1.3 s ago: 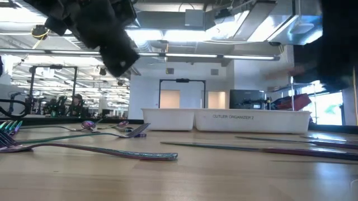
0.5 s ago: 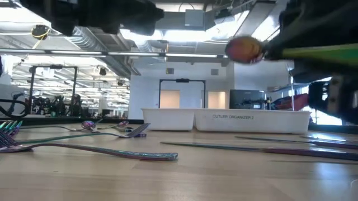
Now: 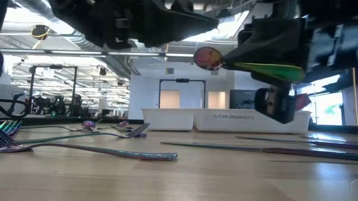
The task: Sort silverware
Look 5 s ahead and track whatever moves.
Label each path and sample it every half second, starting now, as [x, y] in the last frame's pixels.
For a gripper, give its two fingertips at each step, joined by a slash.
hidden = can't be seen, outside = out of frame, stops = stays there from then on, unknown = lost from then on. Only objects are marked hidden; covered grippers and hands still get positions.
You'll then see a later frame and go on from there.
iridescent spoon: [246, 64] [246, 60] [246, 56] [246, 52] [246, 53] [246, 54] [247, 60] [250, 61] [235, 66] [215, 72] [210, 92]
robot's left gripper: [218, 24]/[209, 26] [218, 41]/[211, 44] [217, 43]/[212, 48] [216, 51]/[213, 56] [219, 45]/[218, 46] [217, 49]/[217, 49] [216, 53]/[216, 53] [217, 53]/[217, 53] [221, 40]/[221, 40] [207, 64]/[207, 64] [208, 96]/[208, 96]
robot's right gripper: [223, 64]/[223, 64] [219, 61]/[219, 61] [234, 58]/[234, 58] [232, 52]/[232, 52] [230, 51]/[230, 51] [229, 54]/[229, 54] [224, 53]/[223, 64] [242, 60]/[240, 77] [261, 45]/[257, 59] [261, 60]/[263, 62] [263, 64]/[267, 64]

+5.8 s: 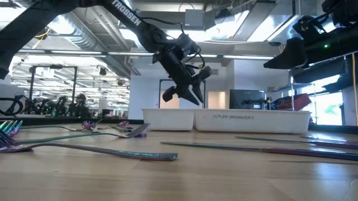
iridescent fork: [87, 135] [87, 135] [87, 135] [87, 135] [87, 135] [86, 134] [85, 133] [116, 109] [163, 69] [191, 41] [200, 39]
robot's left gripper: [200, 104]/[203, 102] [209, 99]/[210, 100] [197, 87]/[197, 87] [135, 91]/[135, 91] [106, 107]/[114, 107] [97, 133]/[107, 136] [109, 138]/[110, 139] [131, 127]/[131, 127] [190, 65]/[190, 65] [200, 38]/[200, 38] [203, 33]/[203, 33]
robot's right gripper: [264, 66]/[268, 67] [263, 66]/[267, 67] [265, 61]/[262, 64] [252, 68]/[250, 70] [238, 79]/[239, 81] [239, 84]/[242, 86] [238, 83]/[241, 85] [232, 56]/[233, 58] [247, 37]/[251, 38] [240, 34]/[245, 37] [209, 27]/[215, 36]

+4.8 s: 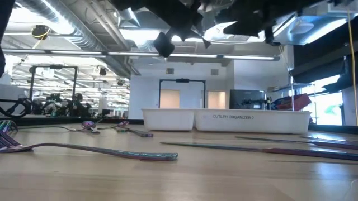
iridescent fork: [198, 39] [203, 38] [206, 38] [211, 42] [220, 51] [229, 67] [234, 85] [234, 101] [230, 104] hidden hidden
robot's left gripper: [202, 35]/[202, 35] [205, 30]/[205, 30] [207, 31]/[207, 31] [207, 33]/[208, 31] [203, 35]/[211, 26] [186, 44]/[196, 38] [207, 31]/[210, 21] [204, 40]/[205, 31] [204, 42]/[205, 33] [203, 45]/[205, 37] [201, 53]/[203, 45]
robot's right gripper: [216, 24]/[222, 32] [205, 34]/[211, 44] [206, 40]/[209, 45] [206, 39]/[206, 39] [212, 46]/[212, 46] [237, 81]/[237, 81] [240, 89]/[240, 89] [245, 108]/[245, 108] [241, 112]/[241, 112] [229, 106]/[229, 106] [231, 116]/[231, 116]

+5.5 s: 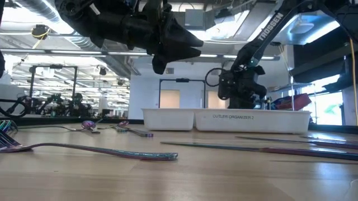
robot's right gripper: [237, 125]/[237, 125] [237, 126]/[237, 127] [237, 127]/[236, 128] [232, 128]/[231, 127] [229, 116]/[228, 116] [216, 110]/[216, 110] [207, 113]/[207, 113] [208, 114]/[208, 114] [207, 121]/[207, 121] [206, 120]/[206, 120] [203, 111]/[203, 111]

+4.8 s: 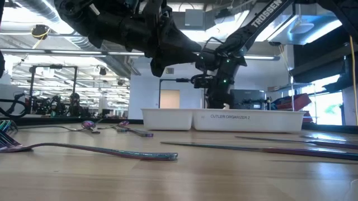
iridescent fork: [59, 127] [59, 127] [59, 127] [59, 127] [59, 127] [72, 111] [105, 71] [136, 46] [165, 45] [195, 44] [196, 45]
robot's left gripper: [199, 58]/[201, 51] [182, 47]/[182, 40] [90, 90]/[90, 89] [60, 113]/[52, 116] [53, 134]/[47, 136] [51, 134]/[51, 134] [110, 69]/[110, 69] [141, 42]/[141, 42] [182, 51]/[182, 51] [190, 40]/[190, 40] [190, 41]/[190, 41]
robot's right gripper: [206, 121]/[206, 121] [196, 77]/[196, 77] [198, 62]/[198, 62] [200, 64]/[204, 67] [202, 68]/[207, 70] [202, 64]/[206, 67] [208, 27]/[210, 29] [212, 11]/[214, 16] [190, 34]/[193, 37] [191, 45]/[194, 48] [194, 49]/[194, 49]

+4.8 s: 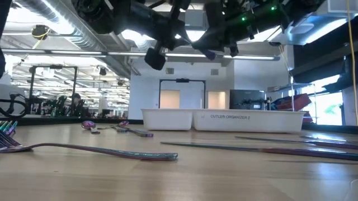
iridescent fork: [195, 44] [196, 45] [211, 56] [235, 73] [239, 95] [237, 101] hidden hidden hidden hidden hidden
robot's left gripper: [190, 41]/[190, 41] [191, 41]/[192, 38] [190, 44]/[197, 28] [207, 9]/outside [213, 0]/outside [214, 5]/outside [213, 5]/outside [213, 5]/outside [213, 8]/outside [213, 10]/outside [213, 10]/outside
robot's right gripper: [193, 47]/[193, 47] [194, 47]/[194, 47] [213, 50]/[213, 50] [250, 78]/[250, 78] [245, 95]/[245, 96] [241, 104]/[241, 104] [238, 104]/[238, 104] [238, 117]/[238, 117] [239, 116]/[239, 116] [240, 115]/[240, 115] [241, 113]/[240, 118]

